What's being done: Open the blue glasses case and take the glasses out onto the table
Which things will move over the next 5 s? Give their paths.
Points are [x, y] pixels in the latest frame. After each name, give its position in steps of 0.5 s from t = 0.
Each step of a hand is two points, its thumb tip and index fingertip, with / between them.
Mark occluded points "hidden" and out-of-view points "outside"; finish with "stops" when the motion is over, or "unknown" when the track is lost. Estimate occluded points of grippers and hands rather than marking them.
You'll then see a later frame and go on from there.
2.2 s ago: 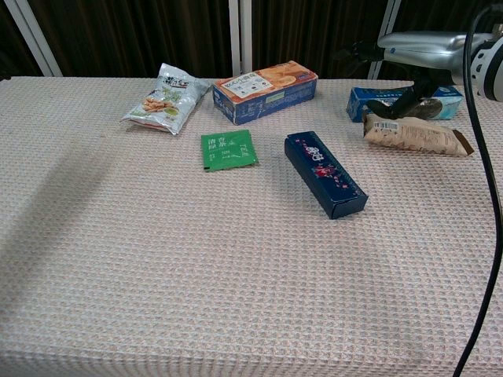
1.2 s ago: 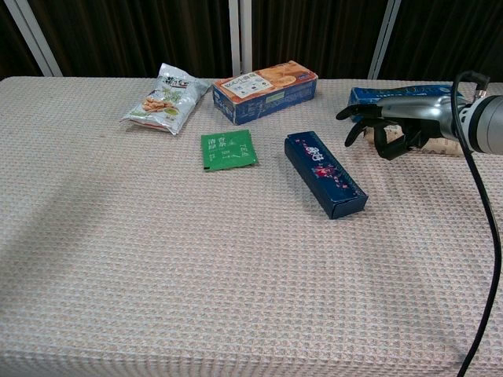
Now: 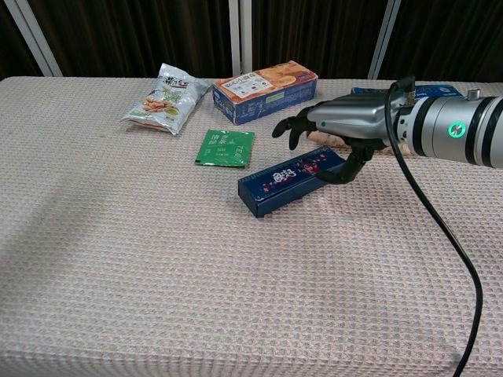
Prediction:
blue glasses case: [292, 181] [292, 181] [291, 181] [289, 182] [280, 182] [272, 181] [269, 178] [265, 175] [266, 176] [274, 192] [281, 209]
wire-rimmed glasses: hidden hidden hidden hidden hidden hidden [272, 187] [272, 187] [272, 187] [269, 202] [265, 218]
five-fingered robot hand: [316, 174]/[292, 148] [316, 182]/[293, 156] [314, 179]/[288, 160] [310, 177]/[283, 163] [298, 172]/[271, 160] [283, 157]/[254, 144] [272, 123]/[240, 100] [316, 127]/[284, 129] [337, 149]/[309, 164] [320, 170]/[293, 189] [278, 185]/[255, 210]

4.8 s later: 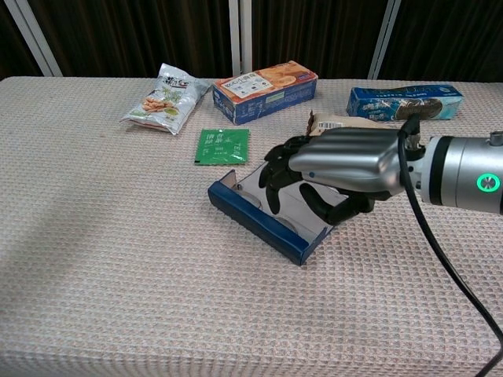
blue glasses case: [281, 209] [281, 209] [314, 209] [320, 212] [320, 212] [320, 212] [319, 212] [318, 212] [301, 201] [273, 168] [272, 162]
wire-rimmed glasses: [265, 218] [265, 218] [288, 205] [298, 197] [299, 196] [299, 196] [299, 195] [297, 195] [285, 178] [262, 141] [265, 141]
five-fingered robot hand: [303, 187]/[275, 212] [228, 181]/[215, 205] [268, 148]/[261, 172] [321, 148]/[305, 156] [299, 178]/[274, 165] [289, 181]/[266, 172] [292, 182]/[271, 176] [290, 182]/[276, 180] [281, 165]/[271, 163] [262, 126]/[253, 121] [265, 121]/[256, 113]

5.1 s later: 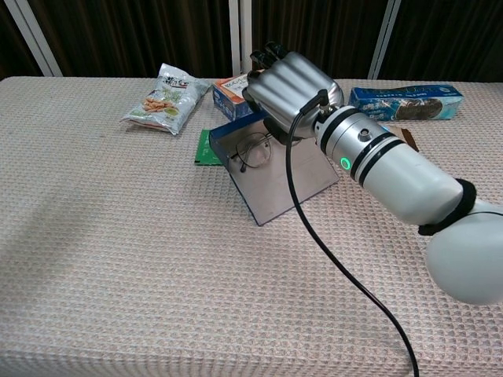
wire-rimmed glasses: [266, 142] [304, 192] [303, 192] [303, 192] [303, 192] [303, 192] [300, 185] [275, 193] [219, 248] [211, 263] [214, 264]
five-fingered robot hand: [266, 121]/[257, 112] [268, 126]/[254, 109] [272, 128]/[240, 77] [316, 181]/[301, 168] [309, 188]/[297, 177] [304, 188]/[301, 183] [302, 182]/[302, 178] [274, 191]/[274, 187] [217, 243]/[218, 239] [263, 204]/[226, 167] [344, 128]/[301, 63]

